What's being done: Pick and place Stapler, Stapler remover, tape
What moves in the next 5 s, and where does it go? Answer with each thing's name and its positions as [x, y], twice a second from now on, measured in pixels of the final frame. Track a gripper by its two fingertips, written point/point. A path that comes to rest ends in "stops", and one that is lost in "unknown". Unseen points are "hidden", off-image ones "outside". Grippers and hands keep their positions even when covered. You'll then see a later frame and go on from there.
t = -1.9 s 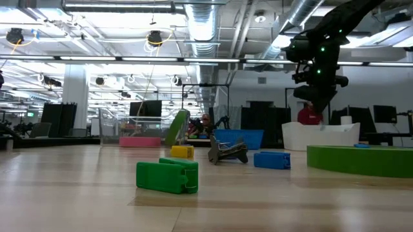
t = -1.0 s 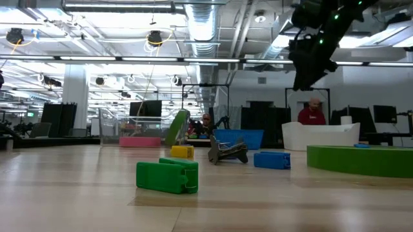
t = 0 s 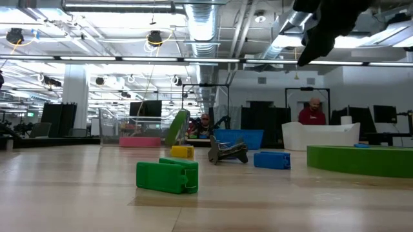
green tape roll: [369, 160] [369, 160] [369, 160] [369, 160] [369, 160] [370, 160] [358, 140] [313, 90] [264, 45] [235, 3] hidden
robot's right gripper: [304, 55]/[299, 65] [309, 64]/[303, 73] [321, 102]/[308, 108] [352, 141]/[323, 141] [353, 156]/[325, 154] [343, 155]/[333, 154] [337, 145]/[330, 145] [293, 90]/[291, 91] [260, 54]/[260, 56] outside/[234, 0] outside

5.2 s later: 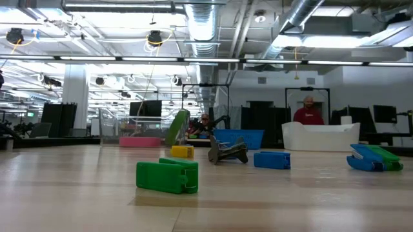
green tape roll: hidden hidden hidden hidden hidden hidden hidden [174, 14] [160, 46] [150, 76] [149, 99]
robot's left gripper: outside outside outside outside outside outside outside [180, 0]/outside [169, 46]/[171, 43] [158, 74]/[161, 72] [160, 101]/[163, 99]

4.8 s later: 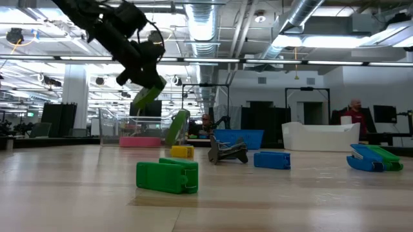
green tape roll: [149, 93] [149, 108] [158, 121] stops
robot's left gripper: [160, 91]/[163, 89] [160, 108]/[163, 106] [158, 108]/[166, 105] [158, 95]/[169, 89] [163, 51]/[168, 37] [166, 23]/outside [161, 9]/outside [161, 9]/outside [163, 12]/outside stops
robot's right gripper: outside outside outside outside outside outside outside outside [344, 13]/[315, 31] [375, 50]/[335, 62] [391, 110]/[349, 111]

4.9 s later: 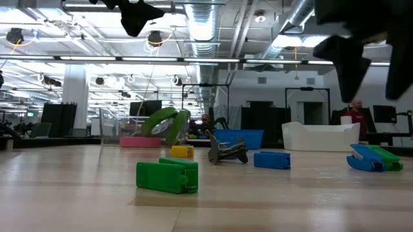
green mini stapler: [383, 159] [383, 159] [383, 159] [383, 159] [382, 159] [383, 159] [387, 158] [346, 130] [288, 106] [260, 96] [248, 92]
blue mini stapler: [366, 159] [366, 159] [366, 159] [366, 159] [366, 159] [366, 159] [366, 159] [354, 159] stops
robot's left gripper: [163, 13]/outside [164, 14]/outside [164, 16]/outside [164, 17]/outside [164, 17]/outside [165, 17]/outside [165, 16]/outside [167, 13]/outside [168, 11]/outside [169, 7]/outside [171, 7]/outside
robot's right gripper: [387, 102]/[345, 104] [404, 142]/[358, 138] [404, 163]/[359, 156] [401, 165]/[357, 157] [386, 169]/[351, 162] [395, 170]/[367, 166] [399, 169]/[372, 166] [352, 139]/[337, 140] [288, 111]/[282, 113] [249, 102]/[250, 100] [241, 92]/[247, 93]

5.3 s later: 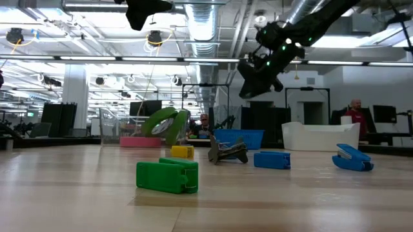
robot's left gripper: [172, 6]/outside [173, 6]/outside [173, 6]/outside [179, 7]/outside [202, 36]/[207, 17] [203, 50]/[215, 35] [200, 83]/[217, 71] [182, 115]/[202, 109] [174, 137]/[195, 135] [172, 147]/[193, 146] [176, 147]/[189, 147]
robot's right gripper: [240, 96]/[247, 98] [230, 113]/[237, 115] [224, 101]/[233, 105] [229, 41]/[235, 49] [254, 7]/[258, 18] [258, 1]/[260, 12] [261, 4]/[262, 16] stops

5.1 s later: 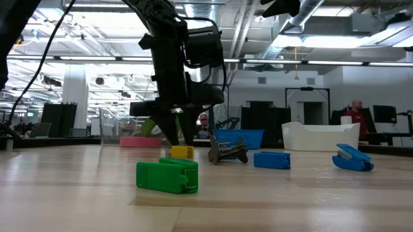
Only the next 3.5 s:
robot's left gripper: [177, 147]/[188, 147] [180, 147]/[187, 147] [183, 138]/[190, 137] [191, 92]/[196, 90] [208, 78]/[215, 72] [206, 55]/[220, 35] [210, 22]/outside [223, 25]/[236, 1]
robot's right gripper: [261, 5]/[263, 16] [261, 5]/[263, 16] [261, 5]/[263, 16] [261, 5]/[263, 16] [262, 3]/[263, 15] outside/[281, 4] outside outside

